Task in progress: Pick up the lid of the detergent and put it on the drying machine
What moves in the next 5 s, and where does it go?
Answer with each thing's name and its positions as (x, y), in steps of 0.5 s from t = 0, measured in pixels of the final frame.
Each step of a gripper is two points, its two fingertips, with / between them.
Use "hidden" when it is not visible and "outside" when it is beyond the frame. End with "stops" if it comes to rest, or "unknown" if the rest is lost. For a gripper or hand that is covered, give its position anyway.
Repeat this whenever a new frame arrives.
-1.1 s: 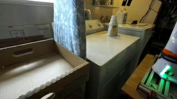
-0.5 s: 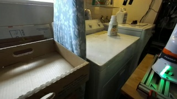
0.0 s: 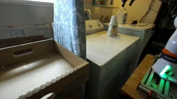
white detergent lid: (114, 18) (114, 18) (114, 18) (114, 18) (114, 18) (113, 18) (113, 17) (113, 15) (114, 12) (113, 9) (109, 20)
gripper: (130, 6)/(123, 7) (127, 8)/(120, 9) (125, 13)/(118, 13) (119, 16)/(113, 15) (117, 18)/(110, 17) (115, 18)/(111, 18) (115, 17)/(111, 17) (115, 15)/(111, 15) (116, 11)/(112, 11) (115, 9)/(110, 8) (111, 20)/(107, 20)

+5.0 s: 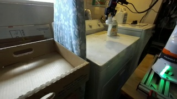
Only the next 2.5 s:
white detergent lid: (109, 20) (109, 30) (109, 34) (109, 36) stops
gripper: (111, 20)/(107, 20) (110, 29)/(106, 29) (110, 33)/(106, 34) (110, 35)/(106, 35) (111, 31)/(105, 31) (120, 13)/(113, 13)

